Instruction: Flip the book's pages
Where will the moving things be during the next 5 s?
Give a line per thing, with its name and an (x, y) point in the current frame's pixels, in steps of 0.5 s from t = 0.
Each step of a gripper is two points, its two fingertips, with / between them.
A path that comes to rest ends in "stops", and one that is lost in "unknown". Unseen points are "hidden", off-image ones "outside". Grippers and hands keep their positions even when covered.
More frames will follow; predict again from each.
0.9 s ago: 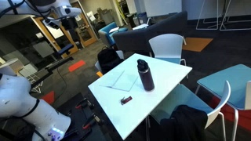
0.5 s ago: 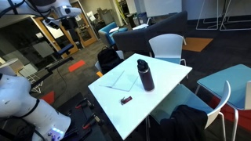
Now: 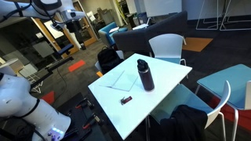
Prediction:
gripper: (85, 49)/(85, 49) (93, 55)/(90, 56) (94, 58)/(90, 59) (97, 65)/(92, 66) (99, 74)/(93, 76) (100, 74)/(95, 75) (104, 76)/(98, 76) (105, 79)/(98, 79) (105, 79)/(100, 79) (107, 80)/(102, 80) (107, 80)/(102, 80)

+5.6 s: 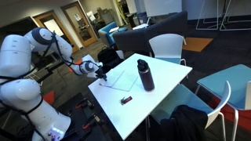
gripper: (107, 80)/(105, 80) (106, 79)/(106, 79) (104, 74)/(104, 74) (107, 73)/(107, 73) (108, 76)/(108, 76) (107, 76)/(107, 76) (111, 74)/(110, 74) (117, 79)/(117, 79) (122, 81)/(118, 79) (124, 78)/(117, 75) (116, 74)/(109, 72)

